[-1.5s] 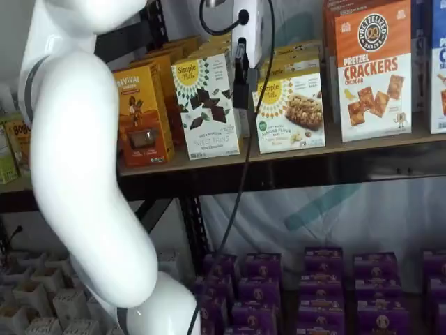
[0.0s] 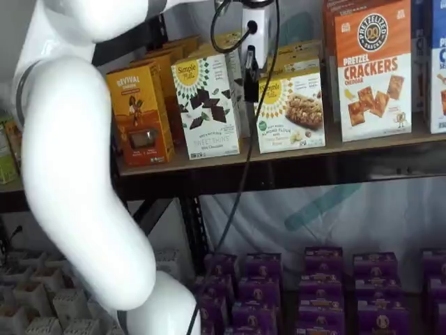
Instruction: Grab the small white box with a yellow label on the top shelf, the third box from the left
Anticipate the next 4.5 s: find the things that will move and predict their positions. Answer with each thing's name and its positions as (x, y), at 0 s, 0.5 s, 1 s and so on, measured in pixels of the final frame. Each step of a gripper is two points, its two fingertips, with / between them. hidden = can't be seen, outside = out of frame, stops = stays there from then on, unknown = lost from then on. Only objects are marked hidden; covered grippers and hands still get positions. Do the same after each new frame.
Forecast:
white and yellow almond flour bar box: (289, 112) (289, 112) (289, 112) (289, 112) (289, 112) (288, 113) (288, 114) (288, 113) (287, 114) (282, 120)
gripper: (252, 100)/(260, 73) (260, 105)/(267, 81) (265, 110)/(271, 90) (266, 109)/(272, 90) (268, 107)/(272, 92) (268, 106)/(272, 93) (268, 106)/(271, 97) (269, 105)/(271, 97) (268, 106)/(270, 99) (262, 110)/(264, 104)

